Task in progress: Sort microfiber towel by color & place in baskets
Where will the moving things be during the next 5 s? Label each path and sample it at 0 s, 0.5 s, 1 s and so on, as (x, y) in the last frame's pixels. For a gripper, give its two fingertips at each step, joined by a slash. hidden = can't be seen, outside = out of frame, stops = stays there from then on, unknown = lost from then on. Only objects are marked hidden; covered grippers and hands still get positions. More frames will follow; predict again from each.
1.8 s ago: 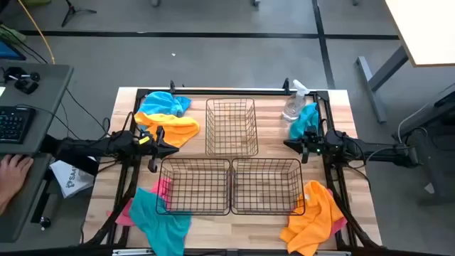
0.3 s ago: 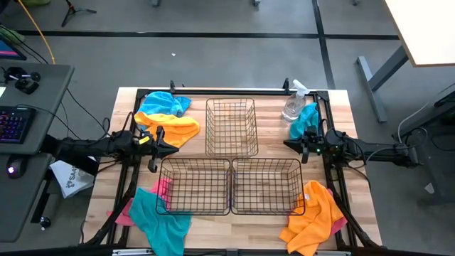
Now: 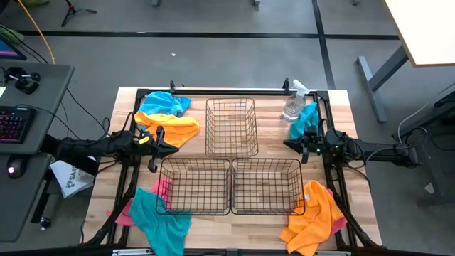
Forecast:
blue microfiber towel: (305, 129) (305, 129) (305, 129) (305, 129) (305, 129) (305, 129) (305, 129) (305, 129) (305, 129) (305, 129) (293, 133)
robot's right gripper: (283, 142)/(283, 142) (283, 142)/(283, 142) (283, 142)/(283, 142) (283, 142)/(283, 142) (283, 142)/(283, 142) (286, 130)/(286, 130) (289, 113)/(290, 113) (295, 141)/(305, 137) (294, 141)/(306, 139) (291, 140)/(302, 136) (296, 139)/(296, 139)

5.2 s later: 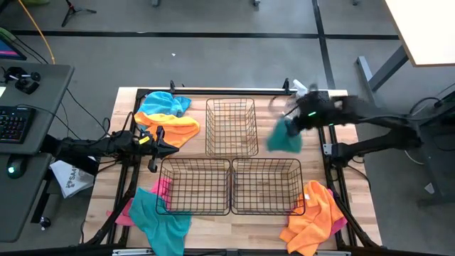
blue microfiber towel: (284, 136) (255, 111) (238, 120) (234, 128) (233, 127) (231, 133) (232, 141) stops
blue microfiber towel: (163, 106) (163, 106) (163, 106) (163, 106) (163, 106) (163, 106) (163, 106) (163, 106) (163, 107) (166, 105) (176, 96)
robot's left gripper: (179, 150)/(179, 150) (179, 150)/(179, 150) (179, 150)/(179, 150) (179, 150)/(179, 150) (179, 150)/(179, 150) (175, 143)/(175, 143) (165, 114)/(165, 114) (175, 93)/(181, 95) (175, 106)/(183, 107) (175, 112)/(180, 113) (176, 87)/(176, 87)
robot's right gripper: (288, 121)/(288, 121) (250, 112)/(250, 112) (225, 117)/(225, 117) (230, 125)/(234, 121) (231, 118)/(234, 112) (229, 132)/(235, 123) (228, 116)/(233, 106) (231, 106)/(237, 96) (242, 115)/(248, 104) stops

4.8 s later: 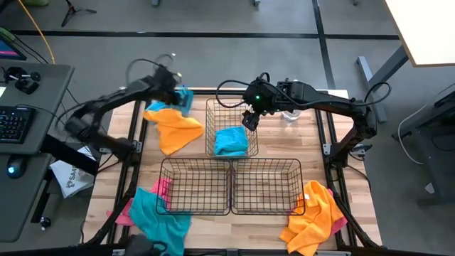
blue microfiber towel: (171, 102) (182, 85) (193, 68) (227, 101) (236, 119) (235, 124) (233, 129) (232, 133) stops
robot's left gripper: (180, 99)/(181, 99) (166, 79)/(166, 79) (186, 67)/(186, 67) (222, 97)/(222, 97) (231, 114)/(231, 114) (227, 116)/(227, 116) (229, 122)/(229, 122) (231, 122)/(232, 124) (232, 127)/(233, 135) (207, 134)/(209, 142) (180, 122)/(186, 127)
robot's right gripper: (243, 114)/(249, 104) (246, 107)/(252, 96) (257, 93)/(265, 82) (259, 92)/(268, 81) (261, 93)/(269, 81) (262, 91)/(270, 80) (262, 91)/(271, 80) (264, 92)/(273, 81) (265, 94)/(274, 83) stops

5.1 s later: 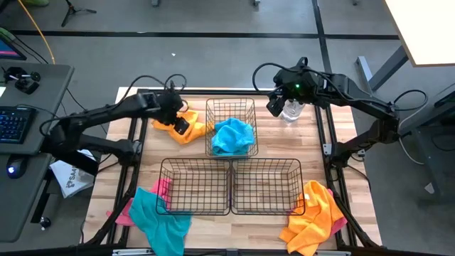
orange microfiber towel: (182, 127) (182, 127) (181, 127) (182, 108) (193, 140) (199, 189) (197, 185) (199, 189) stops
robot's left gripper: (178, 119)/(185, 124) (179, 115)/(183, 121) (177, 125)/(181, 130) (177, 111)/(177, 111) (183, 135)/(183, 135) (187, 185)/(187, 185) (189, 188)/(189, 189) (186, 188)/(186, 196) (185, 190)/(187, 199) stops
robot's right gripper: (266, 94)/(274, 83) (265, 93)/(275, 84) (265, 93)/(275, 84) (268, 95)/(277, 85) (270, 86)/(279, 75) (259, 112)/(263, 101) (268, 160)/(273, 148) (279, 197)/(284, 184) (325, 222)/(331, 208) (318, 219)/(326, 209) (318, 214)/(327, 205)

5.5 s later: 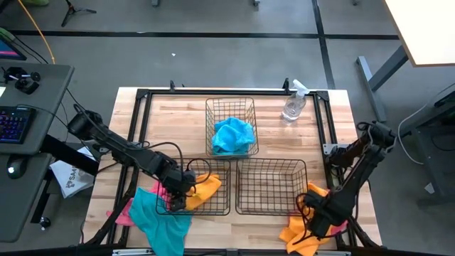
orange microfiber towel: (309, 221) (312, 220) (265, 184) (196, 190) (192, 191) (197, 184) stops
robot's left gripper: (183, 193)/(184, 203) (180, 188)/(180, 197) (184, 153)/(177, 162) (159, 114)/(153, 125) (167, 119)/(161, 130) (170, 118)/(165, 129) (189, 161)/(184, 170) (168, 233)/(165, 243) (141, 238)/(138, 251) (150, 231)/(145, 243) (152, 230)/(148, 239)
robot's right gripper: (324, 214)/(325, 213) (334, 221)/(334, 221) (269, 173)/(269, 173) (195, 175)/(195, 175) (198, 177)/(199, 174) (206, 183)/(208, 167) (258, 181)/(259, 162) (283, 162)/(292, 151) (278, 169)/(285, 158) stops

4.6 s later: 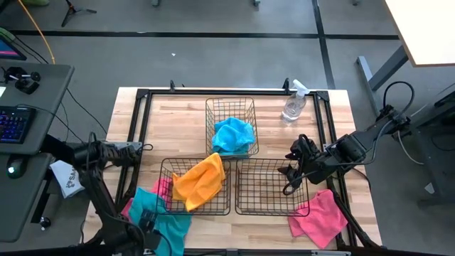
teal microfiber towel: (161, 223) (161, 223) (139, 248) (192, 152) (232, 121) (239, 124) (235, 122) (234, 125) stops
robot's left gripper: (150, 231)/(145, 242) (148, 234)/(146, 239) (146, 241)/(146, 241) (205, 130)/(205, 130) (242, 106)/(242, 106) (237, 100)/(237, 100) (225, 98)/(225, 98) (218, 119)/(218, 119) (231, 121)/(232, 122) (220, 122)/(224, 128) (199, 139)/(203, 147)
robot's right gripper: (278, 169)/(285, 158) (278, 169)/(286, 158) (279, 169)/(286, 157) (277, 163)/(285, 151) (274, 151)/(282, 140) (275, 157)/(282, 144) (277, 159)/(284, 146) (279, 158)/(286, 145) (279, 155)/(286, 143) (278, 170)/(283, 158) (309, 241)/(314, 228)

